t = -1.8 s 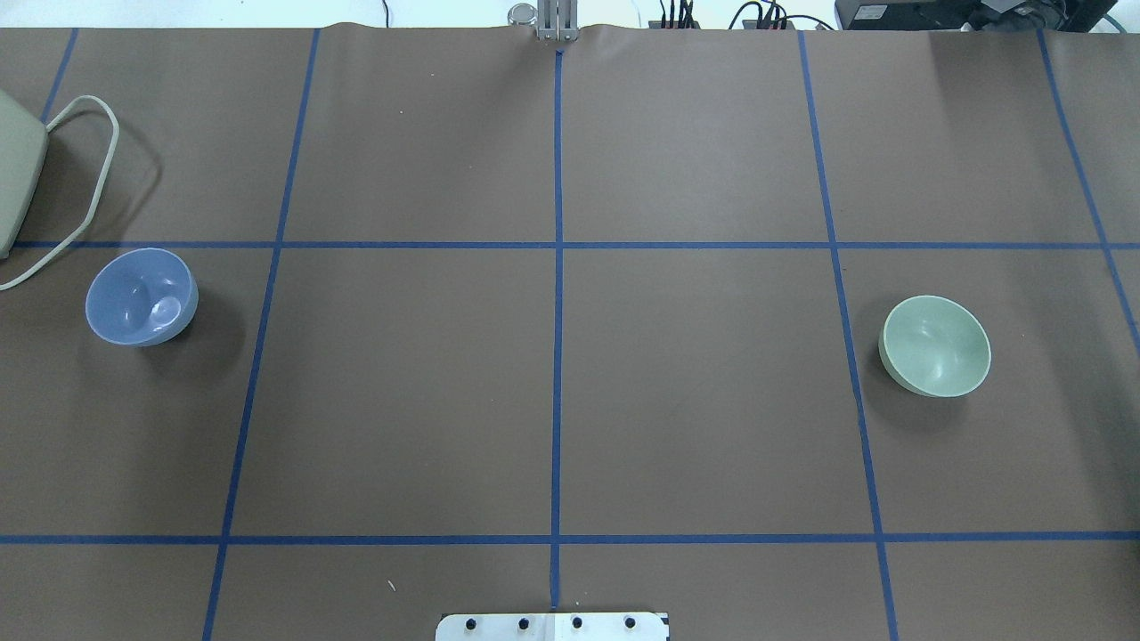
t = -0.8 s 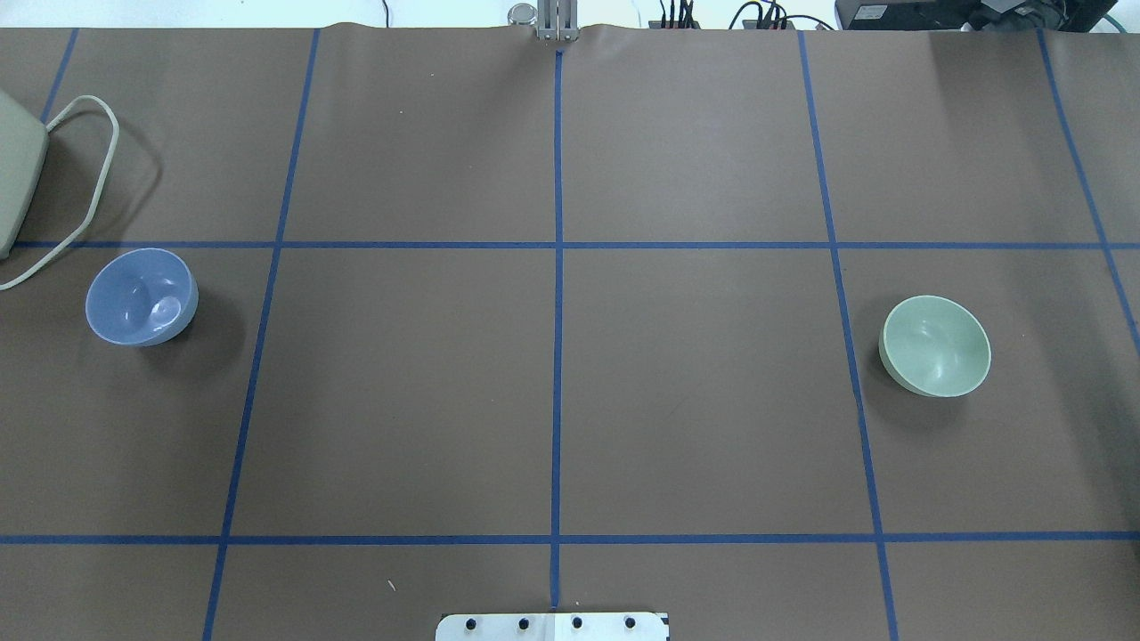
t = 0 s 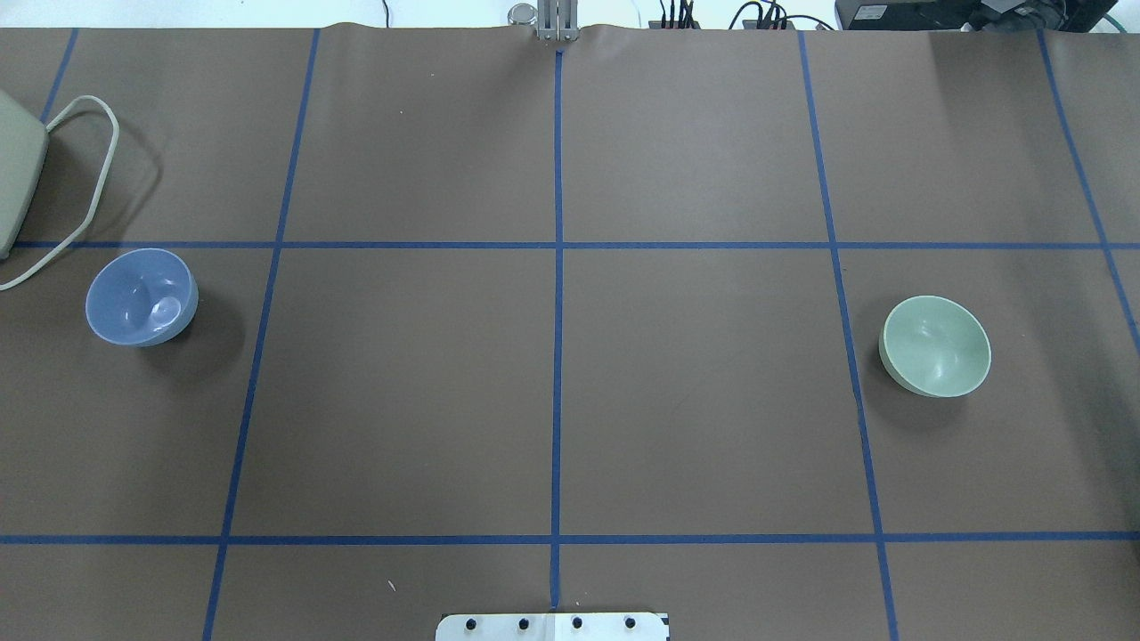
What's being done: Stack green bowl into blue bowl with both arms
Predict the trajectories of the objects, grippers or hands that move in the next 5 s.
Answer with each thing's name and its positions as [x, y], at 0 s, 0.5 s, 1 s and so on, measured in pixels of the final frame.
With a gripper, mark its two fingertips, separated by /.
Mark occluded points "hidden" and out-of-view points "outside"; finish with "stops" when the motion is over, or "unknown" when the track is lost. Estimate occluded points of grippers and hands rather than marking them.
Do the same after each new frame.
blue bowl: [142, 297] [142, 297] [142, 297] [142, 297] [142, 297] [142, 297] [146, 295] [152, 290] [178, 273] [239, 244] [343, 244]
robot's left gripper: outside outside/[31, 219] [27, 252]/[88, 253] [53, 263]/[111, 263] [65, 275]/[117, 275] [89, 284]/[116, 285] [93, 288]/[115, 288] [103, 289]/[105, 289] [127, 286]/[129, 286] [185, 253]/[187, 253] [296, 259]/[298, 259]

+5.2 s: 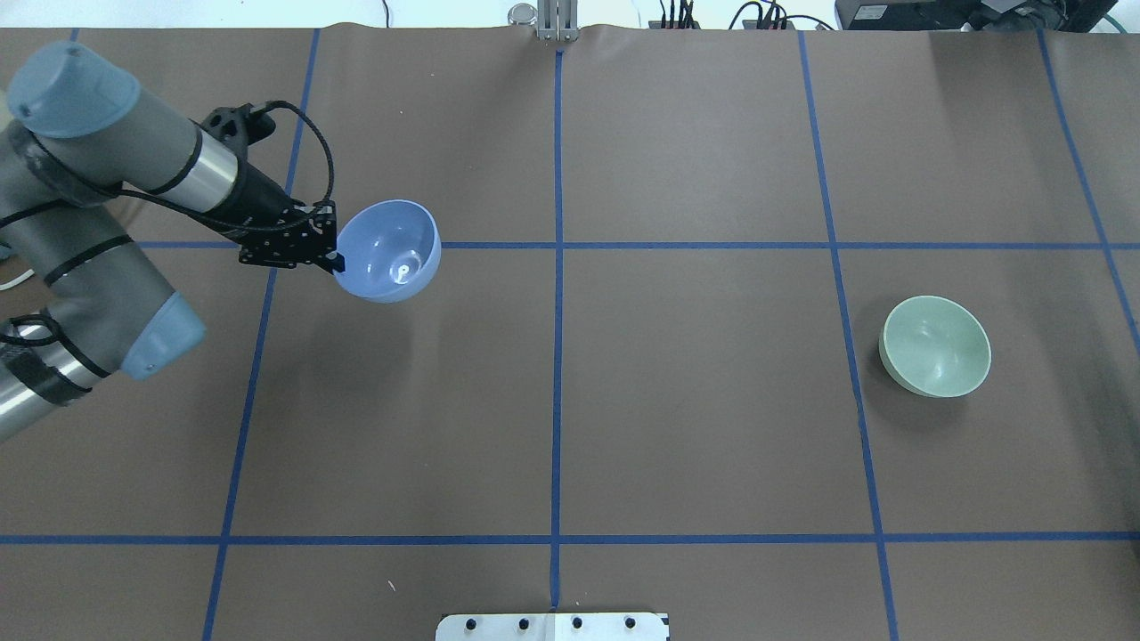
blue bowl: [387, 251] [472, 272] [530, 288] [547, 301] [549, 308] [546, 316] stops
robot's left gripper: [339, 266]/[341, 265] [420, 288]/[422, 287] [485, 306]/[488, 305] [496, 317]/[498, 316] [498, 323]/[500, 322] [494, 326]/[505, 322] [477, 324]/[525, 307] [467, 298]/[518, 278] [461, 292]/[512, 270] stops
robot's right gripper: outside outside outside [1124, 277]/outside [1109, 280]/outside [1104, 278]/outside [1089, 258]/outside [1058, 260]/[1104, 244] [983, 292]/[1024, 278] [954, 311]/[980, 301] [941, 321]/[967, 311]

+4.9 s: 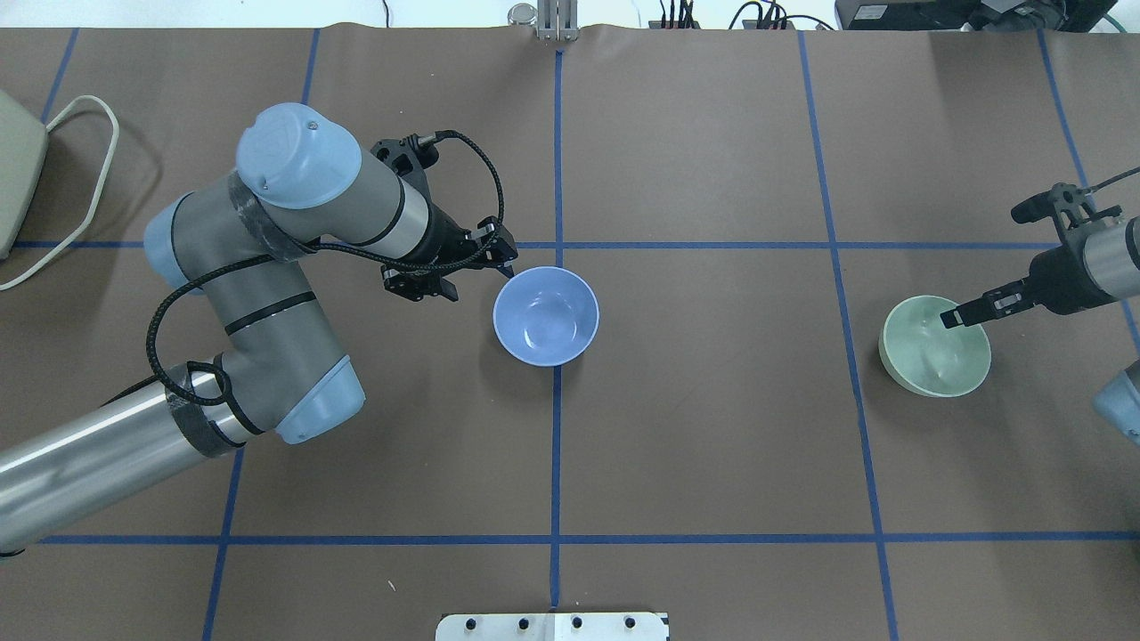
green bowl: [935, 347] [934, 348] [929, 348] [919, 342] [908, 335] [899, 325] [873, 294] [812, 255] [723, 232] [623, 250] [566, 271]
robot's left gripper: [456, 292]/[507, 271] [456, 292]/[506, 271] [452, 293]/[502, 272] [448, 293]/[499, 272] [447, 293]/[498, 272] [445, 289]/[496, 268] [410, 274]/[461, 256] [347, 261]/[402, 247] [224, 238]/[284, 234] [155, 233]/[215, 236] [136, 234]/[195, 239]
robot's right gripper: [943, 320]/[969, 309] [938, 327]/[962, 317] [942, 323]/[949, 319] [936, 319]/[942, 316] [934, 317]/[937, 316] [927, 307]/[929, 306] [904, 280]/[906, 279] [856, 241]/[859, 240] [758, 224]/[761, 223] [661, 238]/[665, 237] [598, 273]/[602, 272]

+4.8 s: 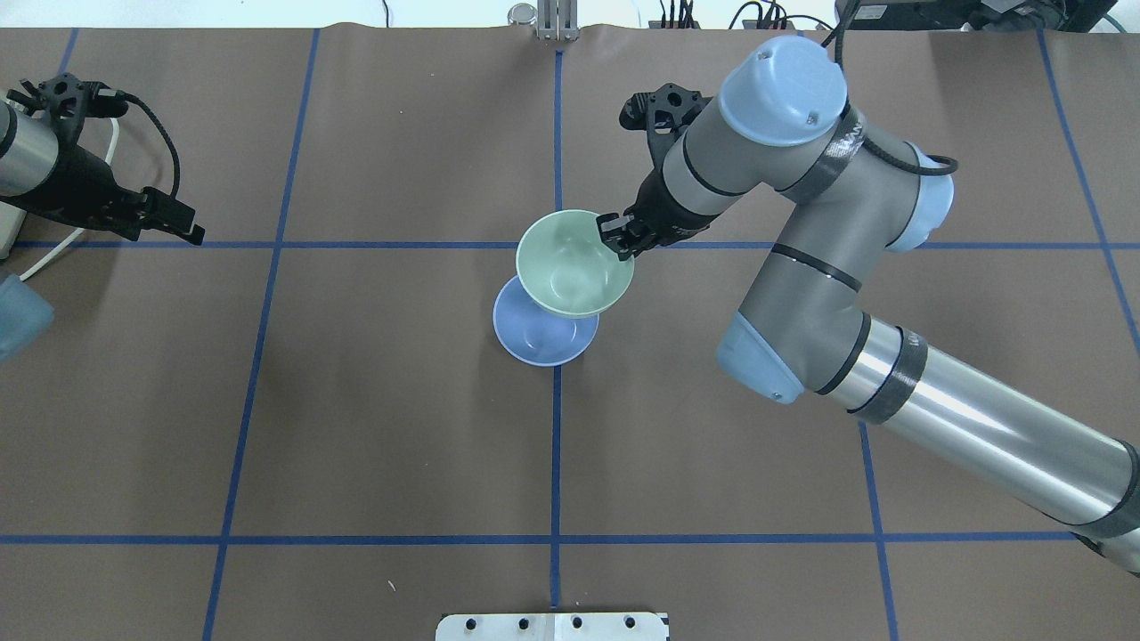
green bowl: [575, 264] [555, 278] [537, 292] [539, 295] [536, 299] [538, 296] [540, 293] [541, 292] [541, 298] [542, 303] [545, 310]
robot's right gripper: [620, 255]/[625, 255] [585, 279]/[589, 279] [584, 280]/[588, 280] [585, 285]/[589, 285] [582, 287]/[587, 286] [584, 287]/[588, 286] [585, 282]/[590, 281] [587, 281]/[591, 280] [586, 286]/[591, 285] [585, 289]/[592, 287] [571, 292]/[609, 283]

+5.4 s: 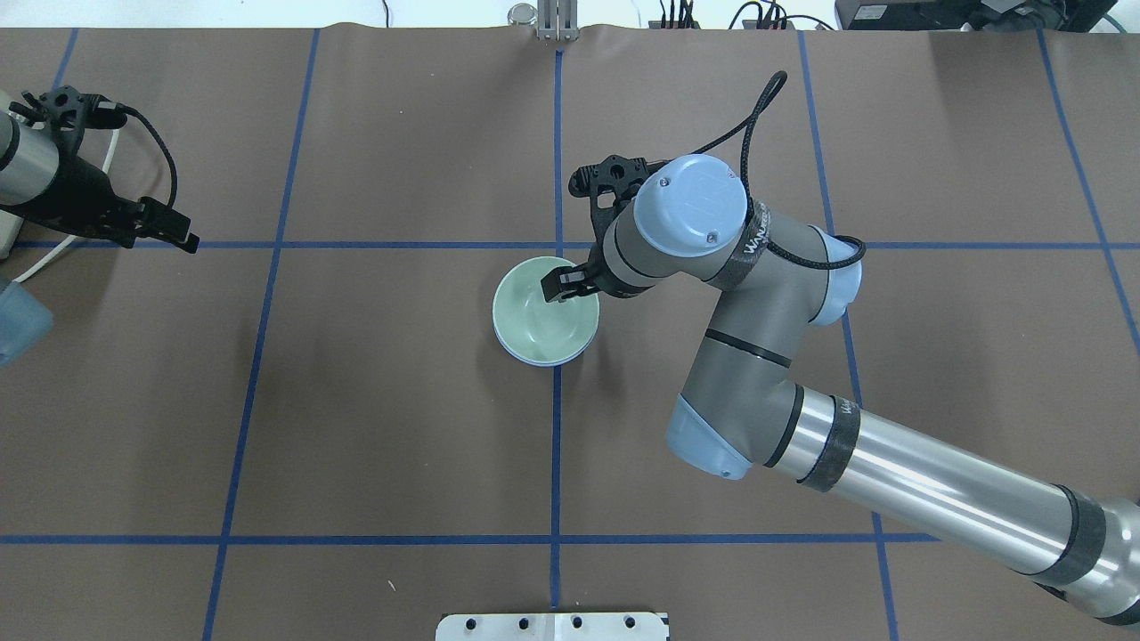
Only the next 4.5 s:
robot's left gripper: [134, 241]/[193, 246] [134, 241]/[193, 246] [134, 241]/[193, 246] [134, 241]/[193, 246] [124, 231]/[183, 238] [10, 186]/[74, 199] outside outside outside outside
robot's right gripper: [562, 295]/[625, 281] [562, 292]/[623, 277] [575, 276]/[633, 260] [595, 234]/[653, 220] [697, 198]/[753, 190] [817, 204]/[879, 197] [960, 252]/[1031, 244] [1064, 252]/[1138, 257] outside outside

